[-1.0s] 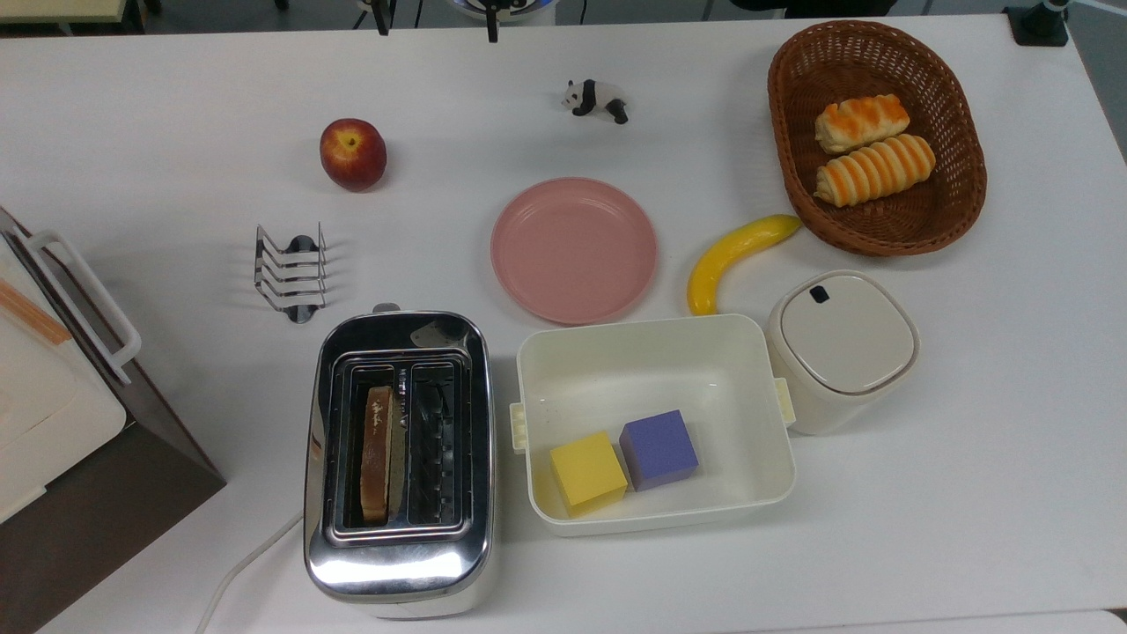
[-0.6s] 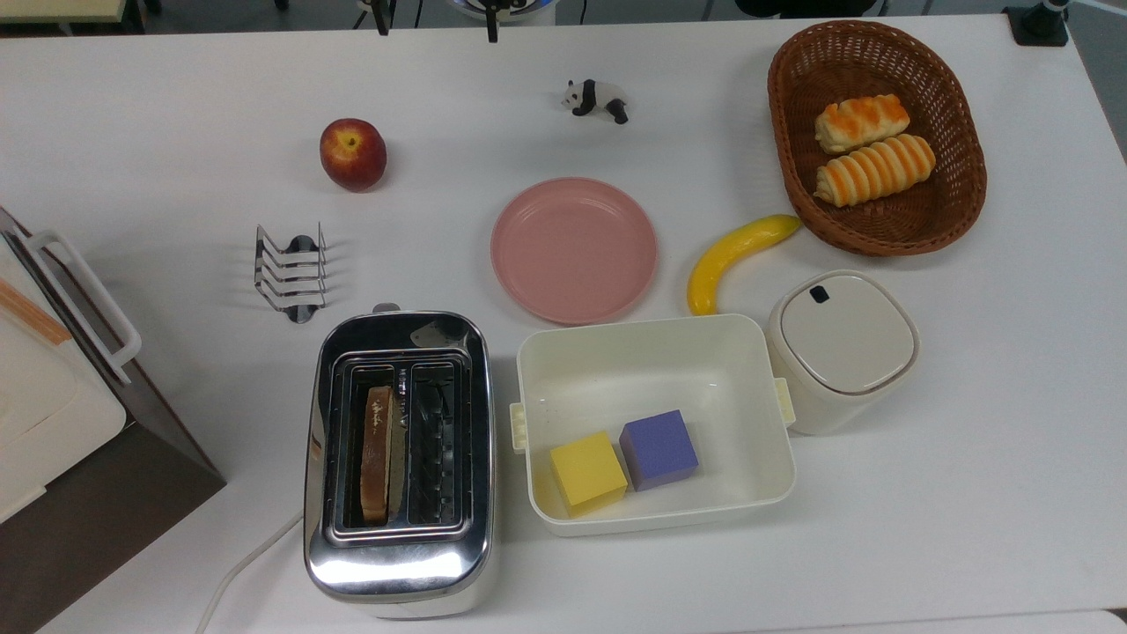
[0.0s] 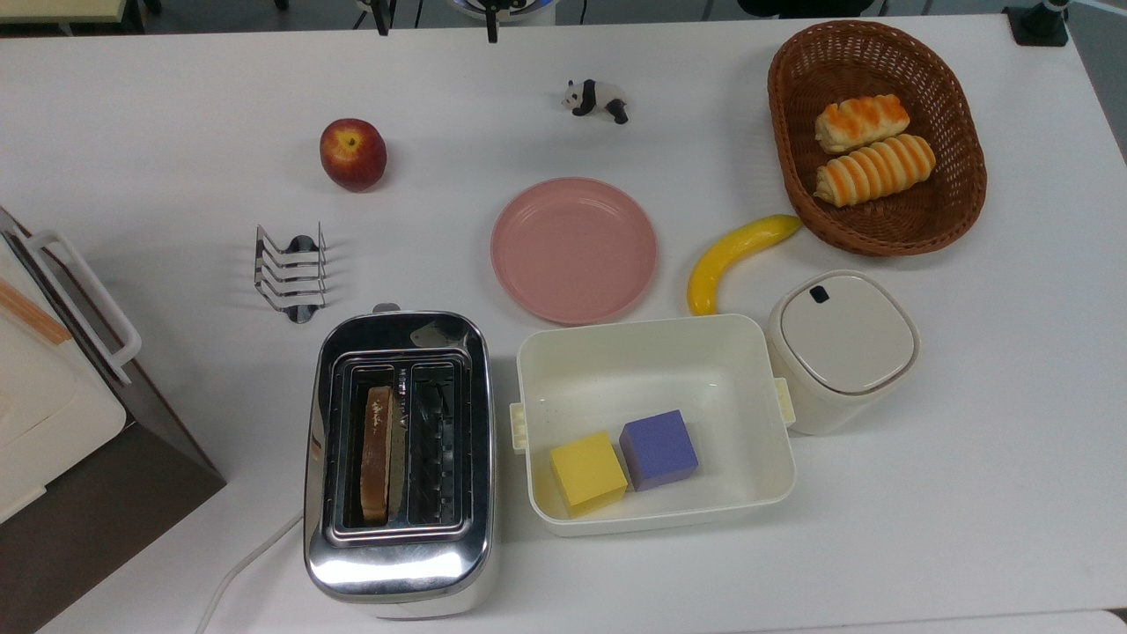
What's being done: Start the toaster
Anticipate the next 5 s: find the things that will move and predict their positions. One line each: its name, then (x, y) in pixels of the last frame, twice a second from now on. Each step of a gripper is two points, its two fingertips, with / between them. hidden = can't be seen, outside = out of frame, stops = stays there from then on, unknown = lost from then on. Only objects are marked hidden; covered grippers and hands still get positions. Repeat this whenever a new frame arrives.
gripper: (393, 32)/(491, 39) (391, 32)/(489, 39) (389, 35)/(487, 40) (410, 51)/(460, 48) (395, 145)/(396, 145) (377, 252)/(378, 253) (388, 324)/(389, 324) (396, 341)/(397, 341) (374, 285)/(375, 285) (373, 123)/(426, 122) (363, 53)/(458, 70)

